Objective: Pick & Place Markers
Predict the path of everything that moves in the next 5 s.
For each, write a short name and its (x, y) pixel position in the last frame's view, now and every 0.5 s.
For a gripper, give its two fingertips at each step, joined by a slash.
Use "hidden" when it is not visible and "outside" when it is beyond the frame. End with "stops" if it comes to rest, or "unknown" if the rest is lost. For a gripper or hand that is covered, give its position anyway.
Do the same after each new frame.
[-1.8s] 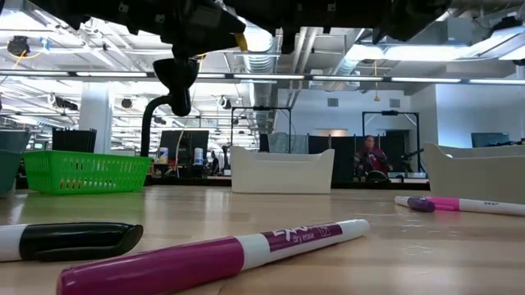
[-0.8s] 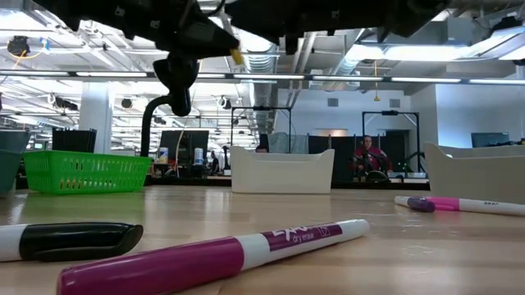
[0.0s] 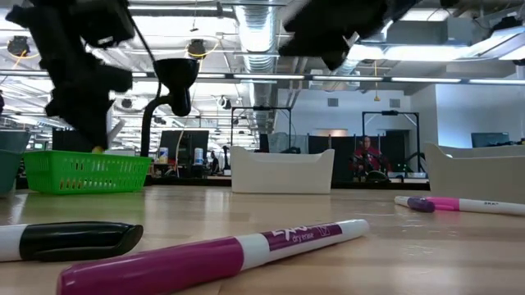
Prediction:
purple Expo marker: (215, 256) (216, 256) (208, 258) (230, 226) (337, 137) hidden hidden hidden hidden hidden hidden
robot's left gripper: (103, 149)/(105, 149) (87, 173)/(92, 173) (111, 164)/(119, 162) (127, 154)/(134, 151) (187, 90)/(190, 83) (190, 91)/(193, 84) (190, 91)/(193, 84) (190, 90)/(193, 83) (191, 89)/(194, 82) (192, 87)/(195, 80) (193, 86)/(196, 78)
robot's right gripper: (287, 32)/(281, 53) (299, 115)/(275, 127) (335, 245)/(299, 239) (322, 257)/(316, 255) (396, 74)/(391, 76) outside outside outside outside outside outside

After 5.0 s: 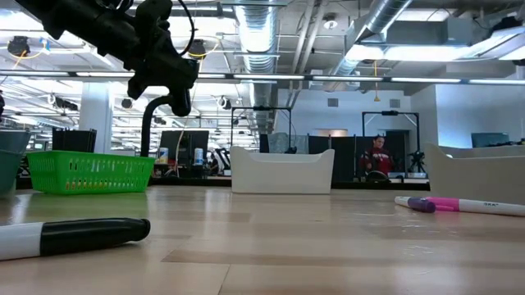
teal marker: hidden hidden (517, 20) (369, 38) (272, 22) (255, 11) (256, 17) (239, 31) (150, 74) (60, 117) (2, 147)
robot's left gripper: (193, 86)/(196, 78) (193, 85)/(196, 78) (193, 85)/(196, 78) (193, 86)/(196, 79) (204, 35)/(201, 25) (244, 17)/outside (277, 13)/outside (276, 14)/(277, 7) (180, 68)/(181, 61) outside outside
robot's right gripper: outside outside outside (329, 26)/(328, 28) outside outside outside outside (270, 26)/(268, 47) (279, 58)/(276, 73) (280, 61)/(278, 75)

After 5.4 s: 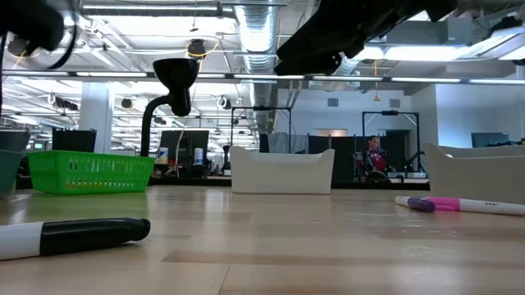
black-capped marker: (70, 238) (70, 238) (63, 236) (75, 222) (163, 156) (128, 164) (63, 190) (50, 195) (54, 194) (79, 164) (109, 120)
robot's left gripper: outside (111, 55)/(101, 31) (171, 58)/(173, 51) (172, 57)/(174, 51) (167, 77)/(169, 72) (186, 110)/(187, 105) (155, 138)/(155, 132) (84, 165)/(87, 159) (64, 196)/(64, 199) (102, 162)/(102, 162) (98, 144)/(101, 143)
robot's right gripper: (278, 58)/(275, 73) (234, 64)/(211, 79) (86, 186)/(81, 181) (92, 263)/(88, 247) (189, 180)/(188, 179) (230, 148)/(230, 148) (232, 148)/(232, 148) (241, 154)/(241, 154) (241, 154)/(241, 154) (239, 155)/(239, 154) (234, 154)/(234, 154)

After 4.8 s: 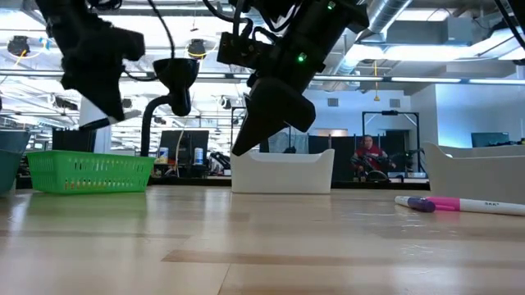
robot's left gripper: (120, 121)/(121, 120) (101, 145)/(106, 144) (113, 38)/(98, 19) outside outside outside outside outside outside outside outside
robot's right gripper: (236, 153)/(236, 153) (234, 153)/(234, 153) (234, 154)/(234, 154) (225, 147)/(225, 147) stops

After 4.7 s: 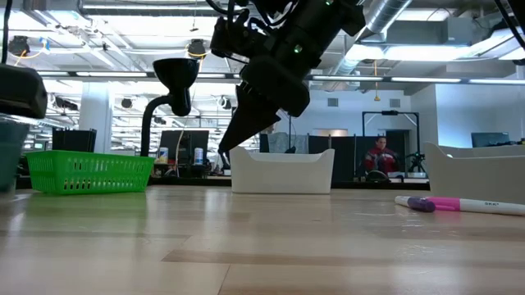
blue-capped marker: hidden hidden (117, 102) (94, 162) (101, 137) hidden hidden hidden hidden hidden hidden
robot's left gripper: outside outside (114, 86)/(107, 86) (96, 163)/(96, 164) (104, 139)/(105, 140) (80, 153)/(83, 155) (91, 168)/(94, 170) (134, 147)/(137, 145) (118, 23)/(105, 5) outside outside
robot's right gripper: (222, 148)/(222, 148) (222, 149)/(222, 149) (222, 149)/(222, 149) (221, 149)/(221, 149) (221, 149)/(221, 149) (221, 149)/(221, 149) (221, 149)/(221, 149) (221, 149)/(221, 149) (230, 156)/(230, 156) stops

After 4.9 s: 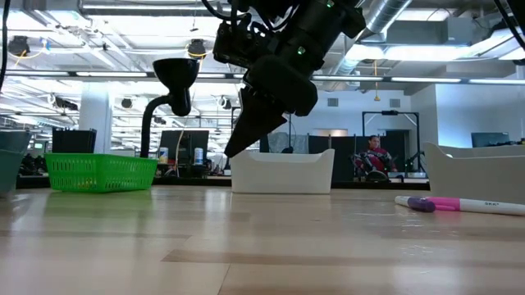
pink-capped marker: hidden hidden hidden hidden hidden hidden hidden hidden hidden (118, 137) (108, 153)
grey-blue plastic bin: (10, 162) (19, 164) (28, 166) stops
robot's left gripper: outside outside outside outside outside outside outside (114, 58)/(107, 56) (158, 90)/(159, 90) (117, 144)/(119, 145) (112, 156)/(115, 157)

